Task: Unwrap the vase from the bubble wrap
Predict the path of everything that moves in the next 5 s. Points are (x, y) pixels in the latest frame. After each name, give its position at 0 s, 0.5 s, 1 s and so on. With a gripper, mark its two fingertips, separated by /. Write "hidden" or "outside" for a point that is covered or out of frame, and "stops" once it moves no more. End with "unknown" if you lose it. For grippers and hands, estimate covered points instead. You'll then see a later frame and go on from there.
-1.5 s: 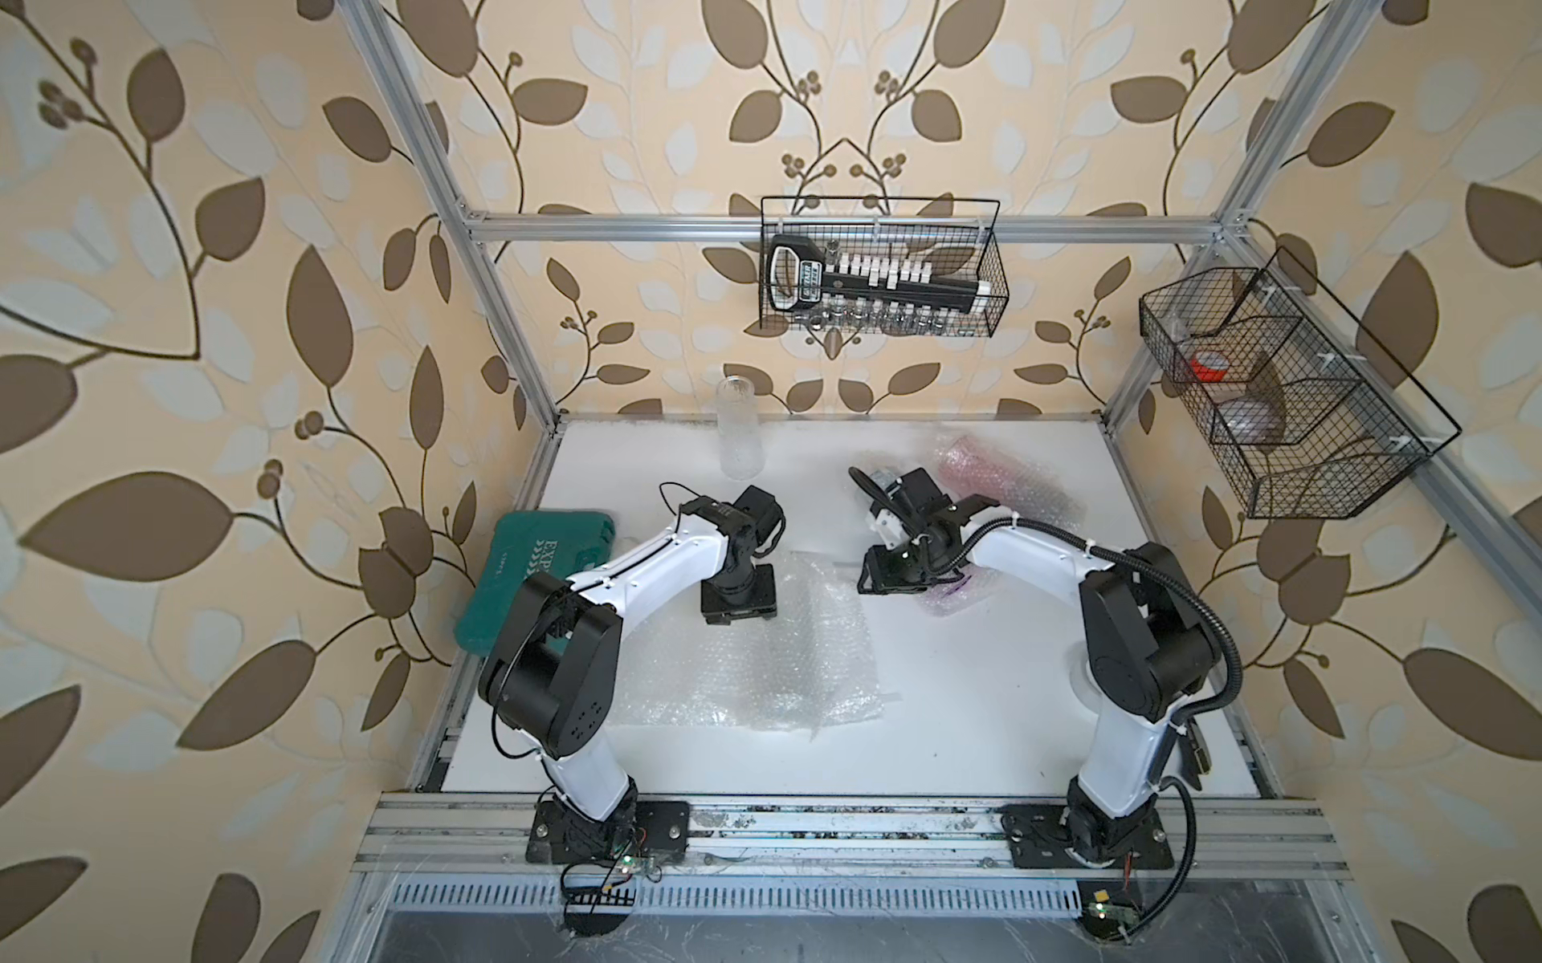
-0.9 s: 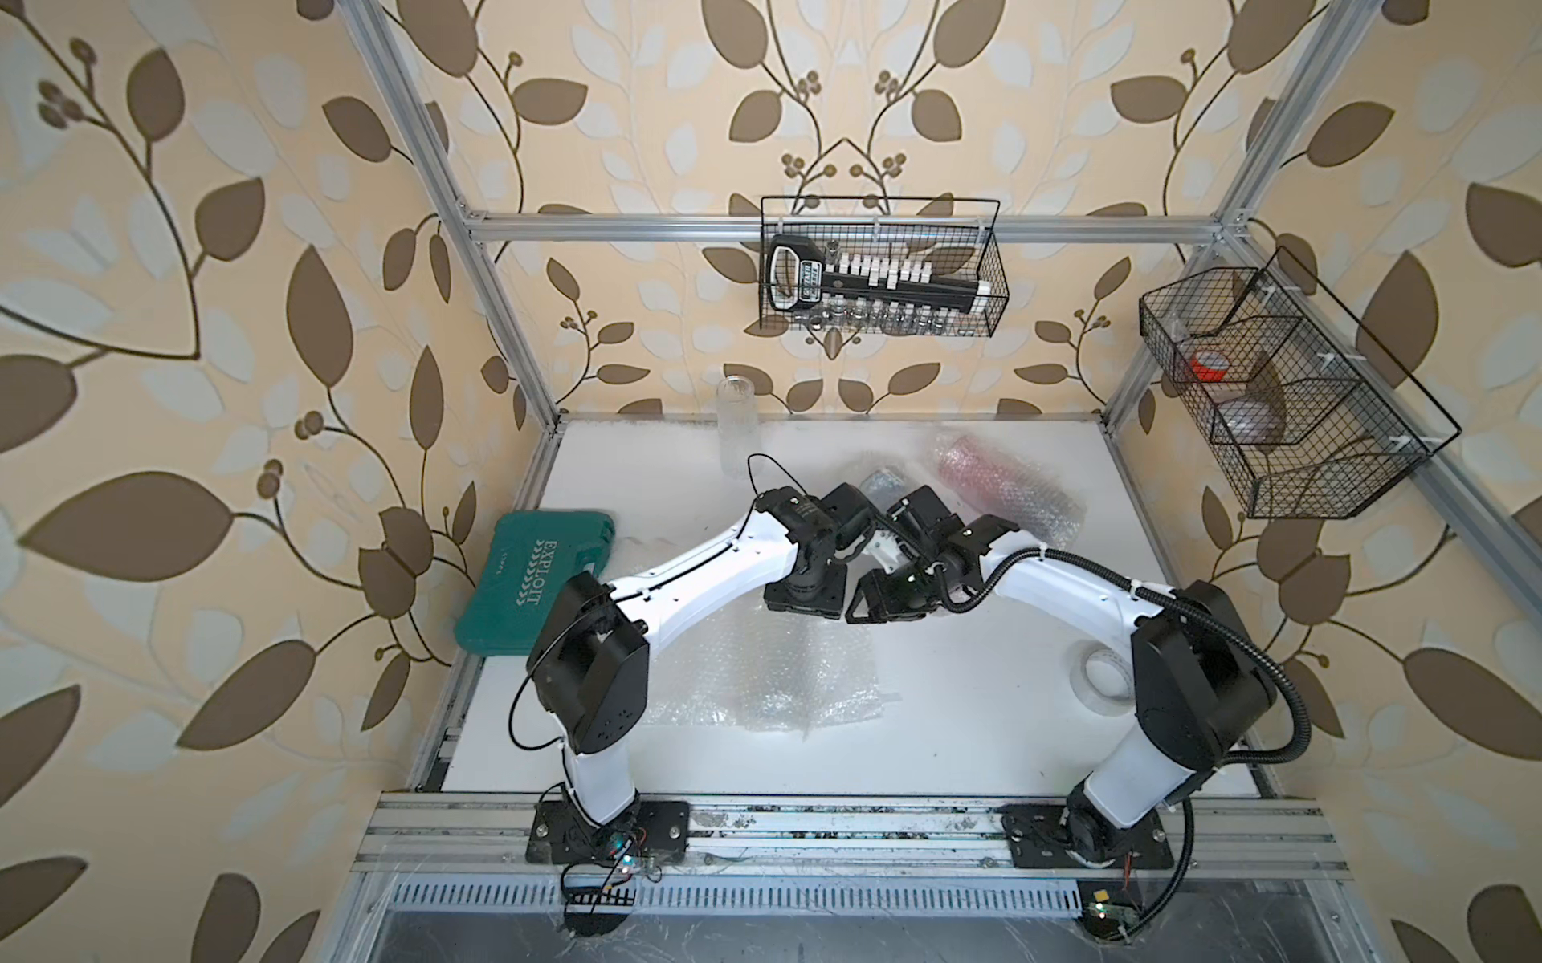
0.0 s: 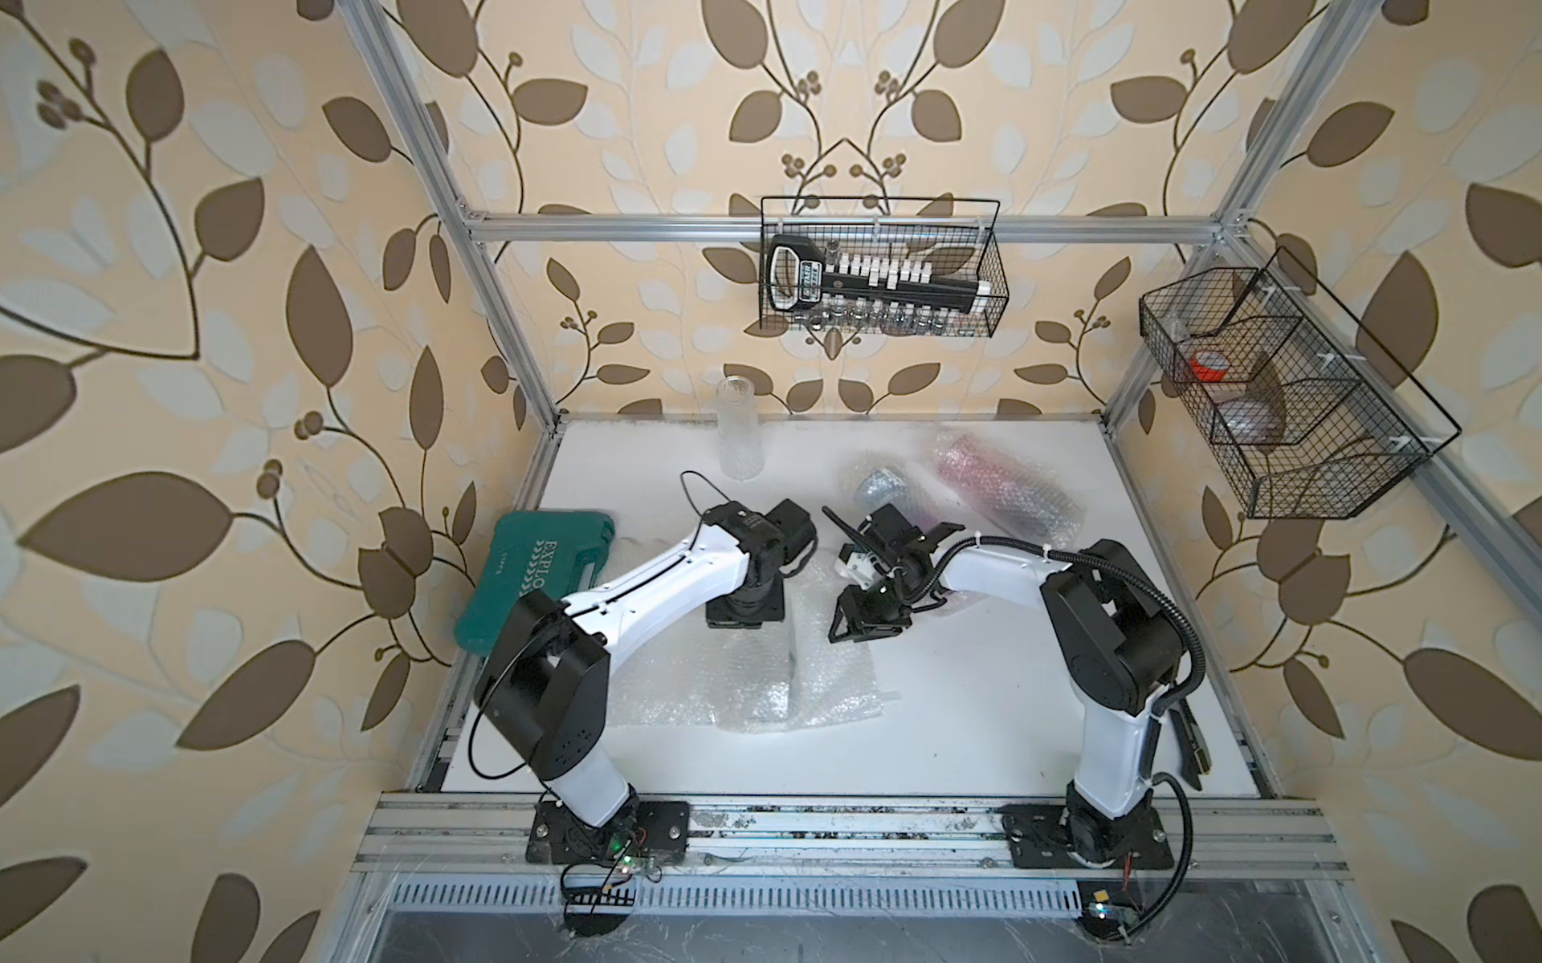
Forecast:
clear glass vase: (761, 652) (768, 650) (775, 648) (778, 648) (778, 648) (778, 648) (776, 653) (769, 651) (751, 619) (708, 532) (671, 470)
robot's left gripper: (740, 621)/(741, 621) (674, 650)/(684, 647) (705, 571)/(757, 563) (768, 599)/(810, 591) (749, 607)/(797, 595) (752, 609)/(797, 599) (751, 612)/(790, 605) (763, 602)/(805, 598) (742, 575)/(787, 579) (658, 479)/(703, 470) (634, 430)/(673, 418)
robot's right gripper: (831, 638)/(853, 639) (832, 637)/(855, 637) (833, 619)/(858, 618) (844, 610)/(874, 609) (847, 607)/(876, 606) (847, 606)/(880, 605) (847, 604)/(887, 602) (852, 594)/(892, 592) (859, 584)/(899, 583) (863, 567)/(907, 565) (853, 526)/(908, 519)

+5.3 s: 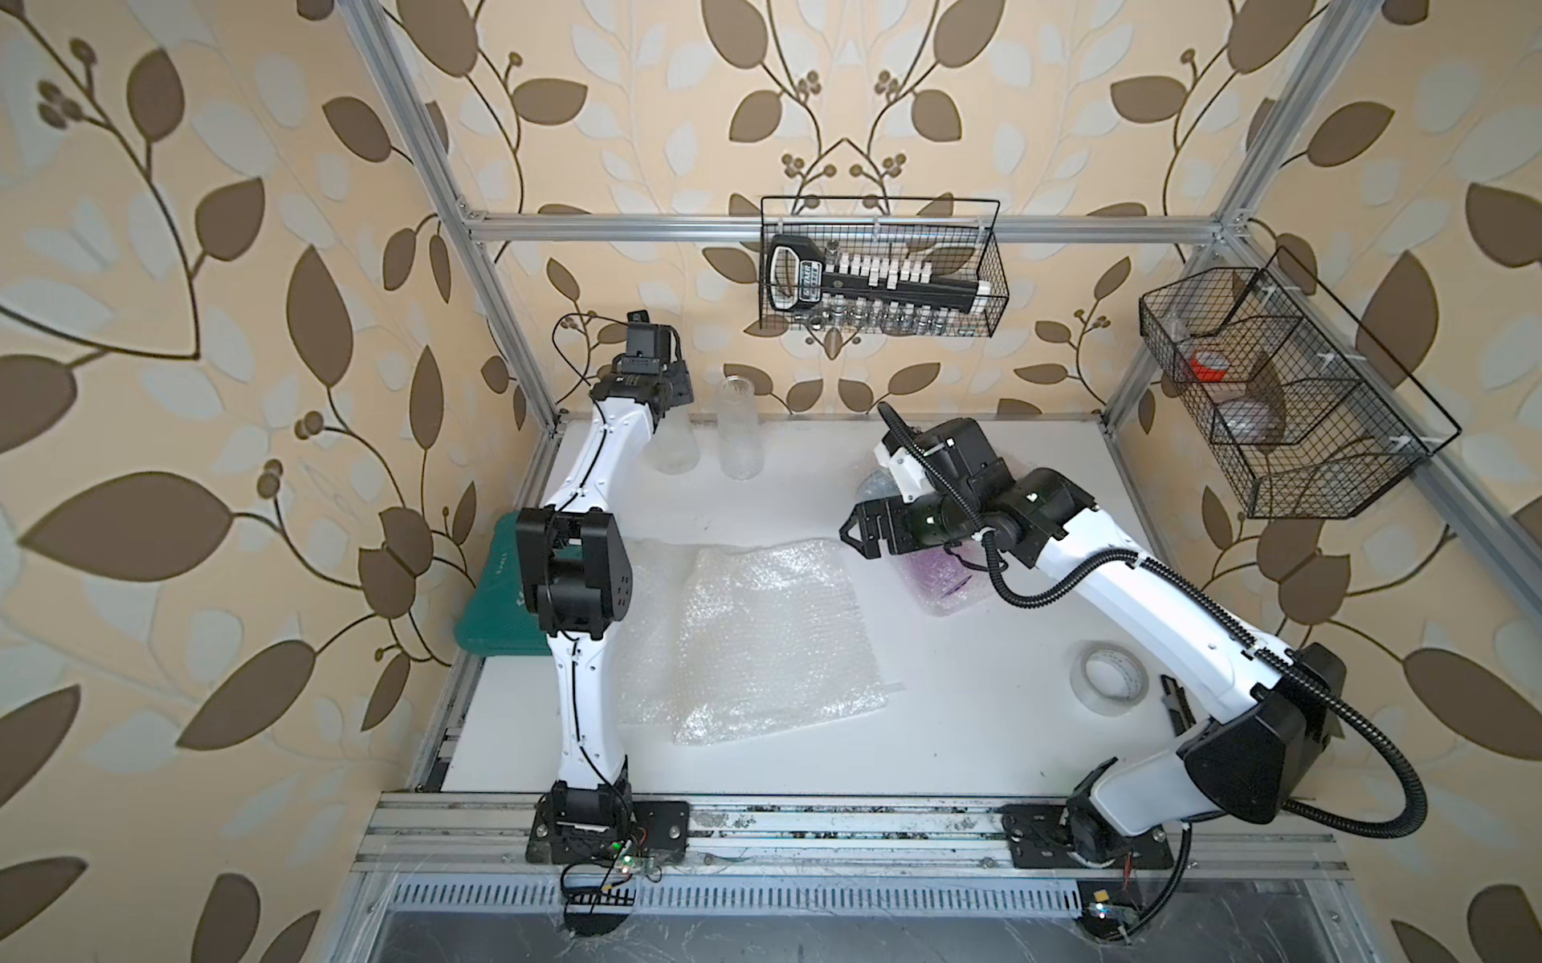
clear bubble wrap sheet: (771, 640) (771, 640) (771, 640) (771, 640) (771, 640) (767, 639) (717, 621) (666, 617) (641, 621) stops
purple and blue vase: (920, 534) (920, 534) (920, 534) (920, 534) (920, 534) (920, 534) (920, 534) (920, 534) (920, 534) (915, 538) (878, 594)
clear bubble wrap sheet: (923, 537) (923, 537) (923, 537) (923, 537) (923, 537) (923, 537) (923, 537) (923, 537) (923, 537) (918, 541) (882, 598)
robot's left gripper: (637, 386)/(675, 379) (645, 386)/(681, 380) (627, 375)/(682, 368) (639, 470)/(695, 448) (685, 629)/(747, 617) (684, 632)/(702, 630) (600, 594)/(601, 594) (534, 589)/(587, 577) (677, 532)/(741, 546) (778, 569)/(837, 554) (788, 583)/(844, 563)
robot's right gripper: (843, 534)/(897, 524) (857, 529)/(913, 518) (867, 504)/(925, 493) (877, 484)/(936, 481) (889, 497)/(945, 496) (903, 496)/(959, 497) (906, 493)/(962, 495) (904, 503)/(959, 506) (911, 526)/(967, 533) (906, 537)/(956, 543) (860, 602)/(906, 602)

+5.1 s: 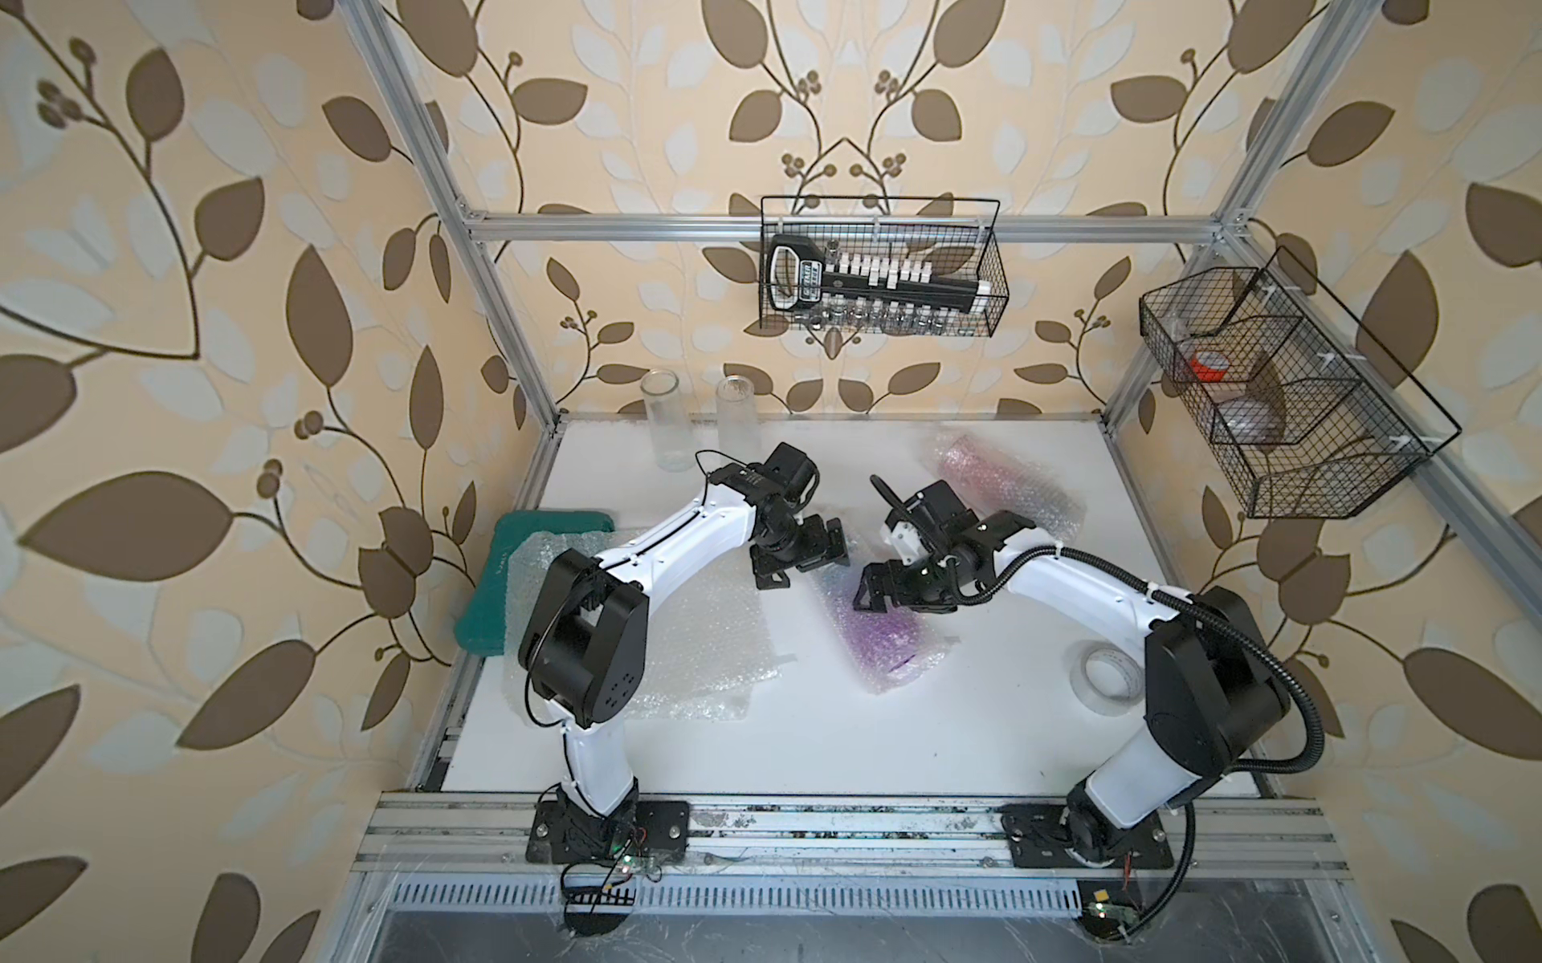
purple and blue vase: (867, 609) (865, 609) (856, 621) (858, 620) (860, 619) (838, 628) (853, 624) (849, 629) (839, 633) stops
clear bubble wrap sheet: (872, 614) (870, 614) (860, 621) (861, 620) (863, 619) (853, 628) (865, 626) (861, 627) (850, 630) stops
robot's left gripper: (792, 583)/(848, 563) (808, 593)/(835, 582) (787, 629)/(797, 625) (788, 627)/(795, 626) (780, 594)/(836, 577) (803, 592)/(835, 580) (820, 580)/(821, 579) (820, 580)/(821, 579) (789, 606)/(790, 606) (725, 617)/(771, 606) (750, 599)/(805, 600)
robot's right gripper: (856, 606)/(905, 607) (916, 556)/(957, 574) (886, 593)/(923, 604) (881, 599)/(895, 602) (883, 601)/(886, 602) (861, 607)/(870, 609) (862, 584)/(884, 586) (856, 569)/(870, 569) (895, 567)/(897, 568) (912, 575)/(927, 578) (905, 570)/(937, 571)

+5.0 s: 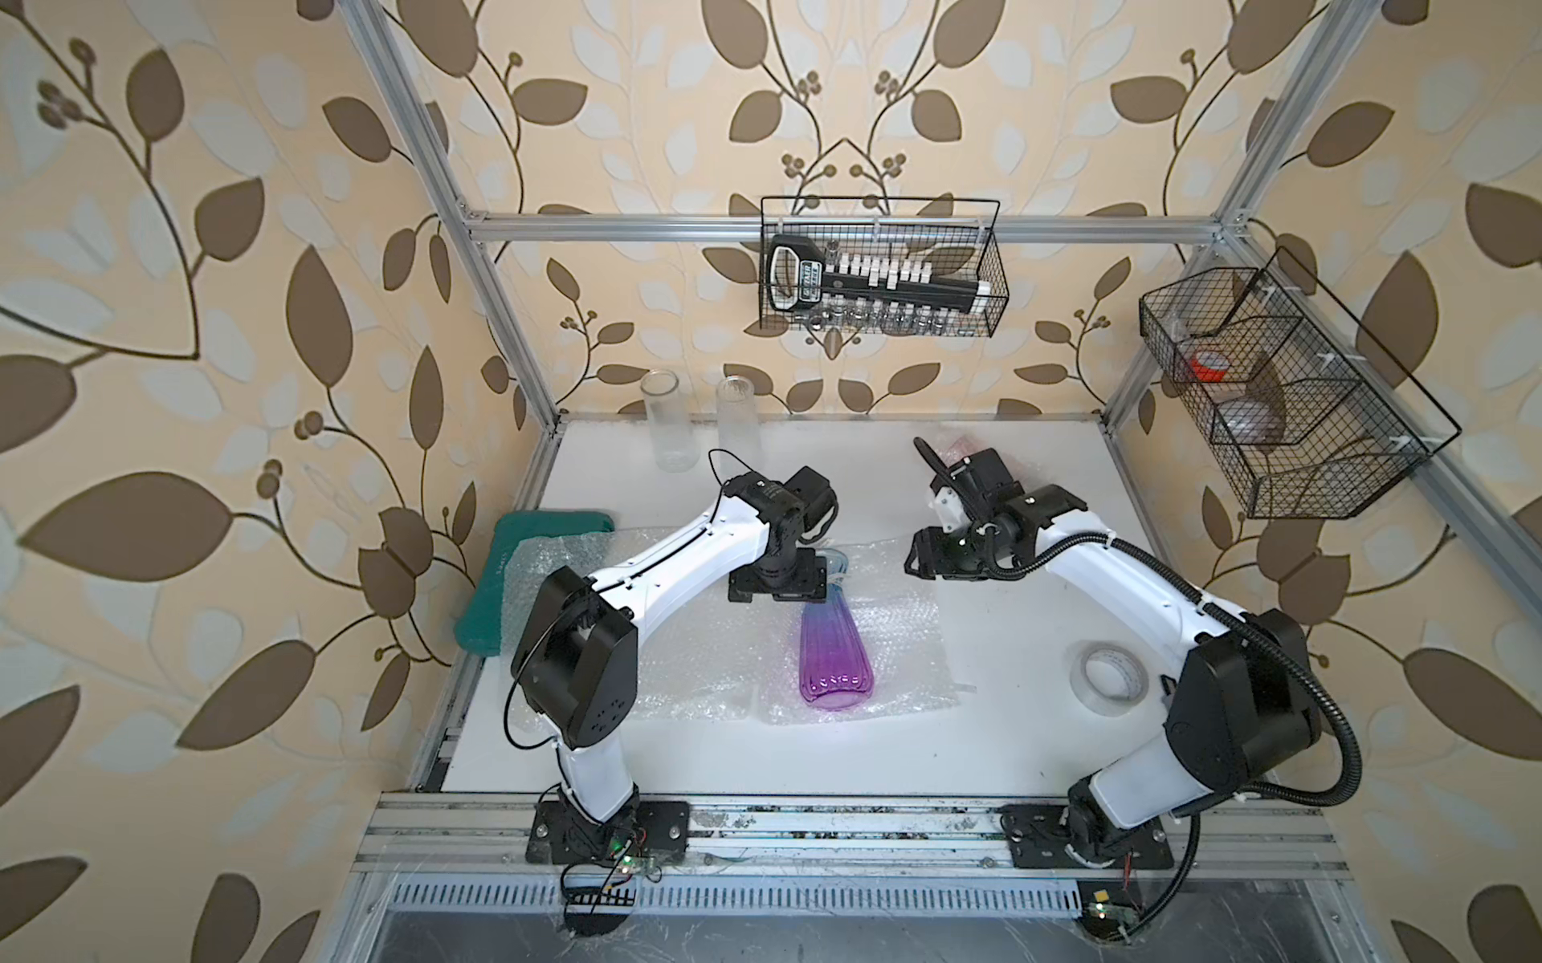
purple and blue vase: (834, 631) (833, 631) (831, 631) (831, 631) (831, 630) (830, 628) (826, 628) (827, 597) (839, 511) (840, 459) (826, 439)
clear bubble wrap sheet: (848, 631) (828, 632) (817, 633) stops
robot's left gripper: (752, 598)/(809, 598) (664, 630)/(718, 622) (761, 575)/(825, 568) (789, 596)/(845, 581) (798, 603)/(840, 592) (798, 603)/(837, 595) (807, 598)/(849, 597) (823, 540)/(866, 548) (845, 438)/(885, 453) (833, 422)/(869, 436) (817, 398)/(852, 407)
robot's right gripper: (907, 568)/(939, 569) (899, 571)/(940, 573) (890, 565)/(938, 570) (913, 565)/(964, 576) (922, 559)/(974, 571) (926, 557)/(978, 569) (926, 559)/(978, 571) (938, 566)/(992, 580) stops

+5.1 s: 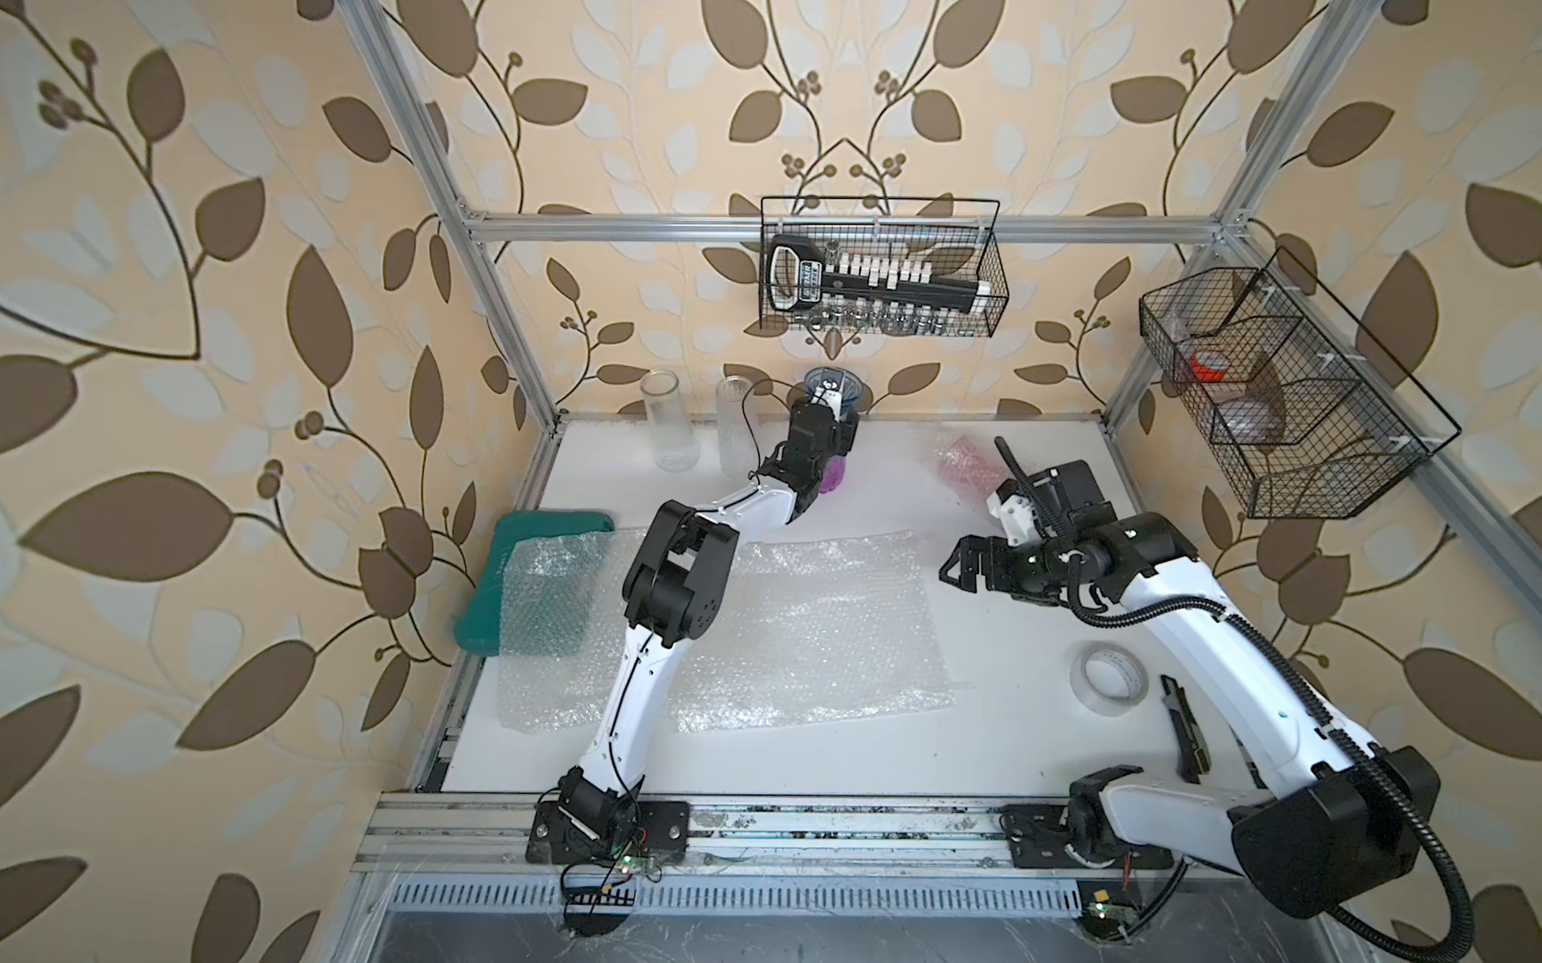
clear bubble wrap sheet: (810, 631) (810, 631) (810, 631) (810, 631) (810, 631) (810, 631) (807, 630) (792, 625) (732, 613) (659, 600) (654, 600)
robot's left gripper: (816, 396)/(851, 405) (808, 401)/(858, 415) (797, 422)/(847, 437) (796, 415)/(848, 432) (781, 455)/(839, 469) (663, 580)/(726, 566) (670, 621)/(725, 614) (704, 614)/(706, 614) (582, 578)/(583, 577) (500, 577)/(562, 566) (621, 539)/(688, 537)
robot's right gripper: (941, 575)/(997, 586) (939, 570)/(993, 581) (938, 563)/(993, 573) (947, 563)/(1005, 575) (945, 524)/(1002, 538) (944, 549)/(998, 562) (935, 540)/(986, 552) (927, 527)/(978, 540) (932, 512)/(983, 526) (933, 496)/(984, 513) (997, 480)/(1039, 517)

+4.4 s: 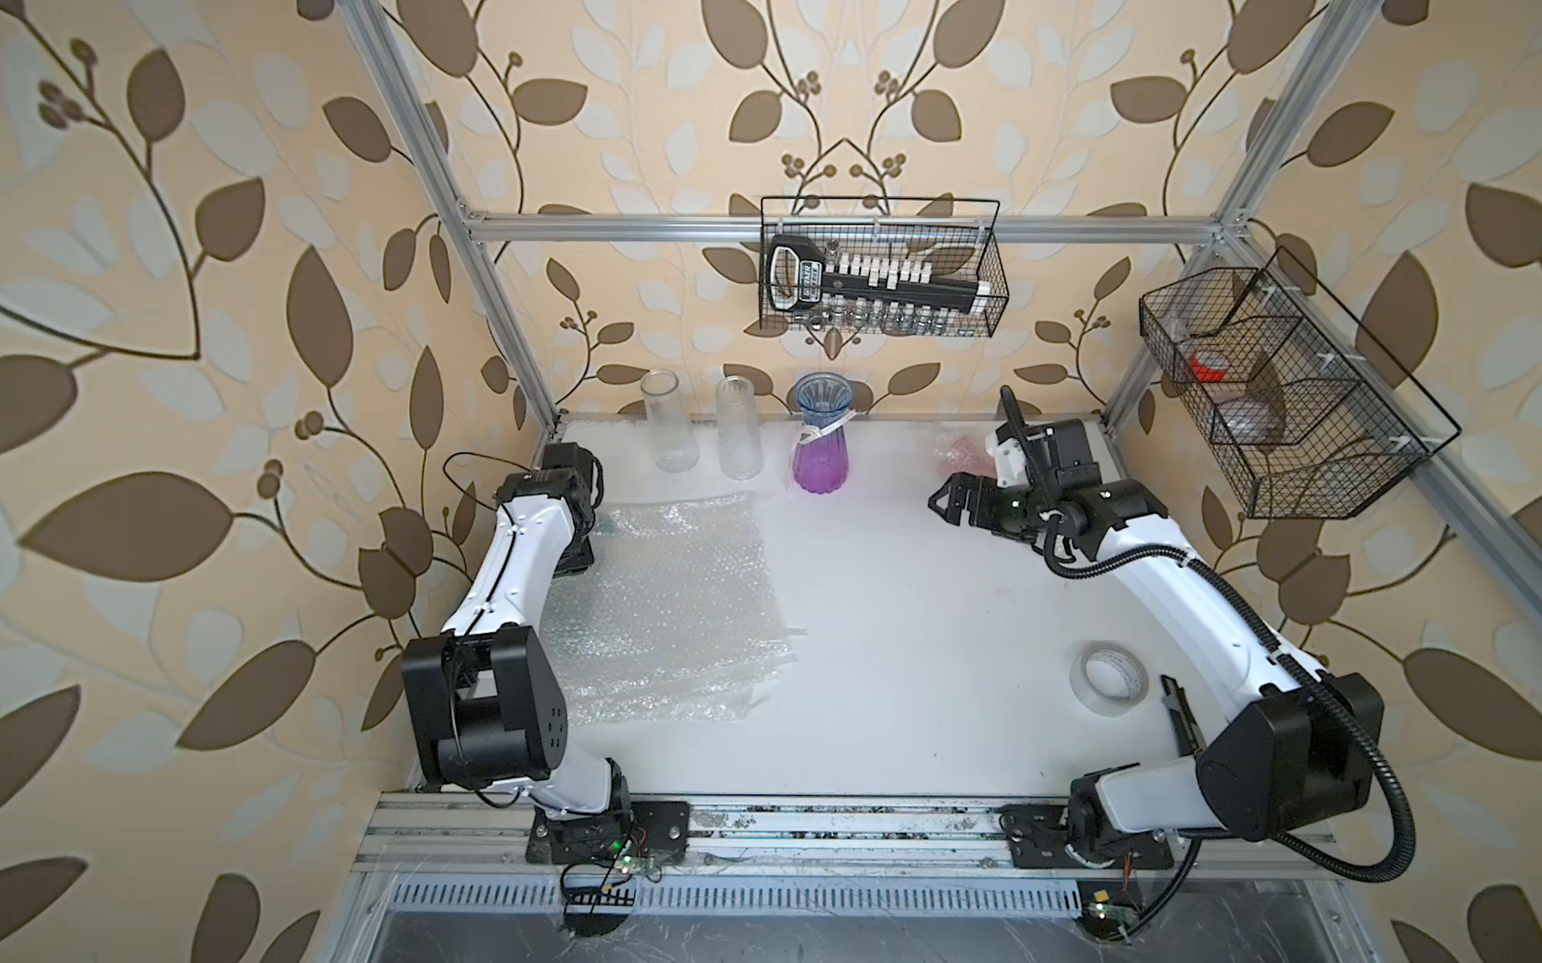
red vase in bubble wrap: (1000, 489) (1000, 489) (1000, 489) (999, 489) (993, 493) (970, 517) (944, 544) (923, 566) stops
robot's left gripper: (518, 577)/(553, 571) (566, 545)/(634, 538) (762, 557)/(819, 560) (790, 554)/(845, 544) (791, 564)/(845, 552) (787, 577)/(840, 564) (783, 596)/(837, 582) (801, 608)/(852, 588) (865, 592)/(918, 575) (877, 600)/(919, 587) (889, 616)/(924, 605)
robot's right gripper: (931, 502)/(983, 517) (975, 477)/(1020, 510) (1056, 484)/(1093, 530) (1056, 495)/(1079, 531) (1048, 513)/(1053, 521) (1006, 558)/(1007, 559) (931, 605)/(932, 605) (909, 603)/(928, 610) (958, 581)/(986, 591) (946, 597)/(973, 608) (938, 601)/(959, 610)

